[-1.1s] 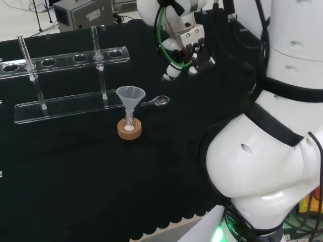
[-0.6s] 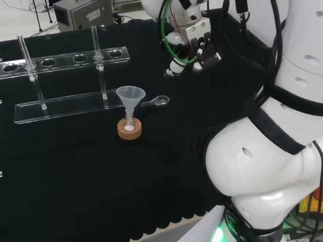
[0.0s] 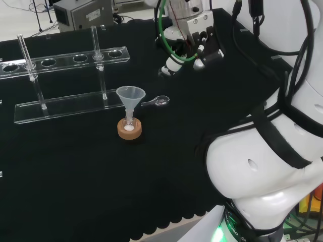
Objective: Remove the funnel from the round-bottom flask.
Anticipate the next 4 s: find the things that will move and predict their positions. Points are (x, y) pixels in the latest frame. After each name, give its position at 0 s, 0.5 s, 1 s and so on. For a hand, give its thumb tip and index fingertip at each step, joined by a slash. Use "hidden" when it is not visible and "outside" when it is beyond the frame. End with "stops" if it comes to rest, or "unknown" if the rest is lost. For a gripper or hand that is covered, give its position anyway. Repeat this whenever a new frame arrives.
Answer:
five-fingered robot hand: (161, 74)/(158, 44) (150, 80)/(146, 51) (138, 86)/(133, 58) (129, 93)/(123, 67) (129, 98)/(124, 74) (129, 101)/(123, 77) (129, 105)/(122, 80) (131, 108)/(122, 84) (135, 108)/(125, 87)

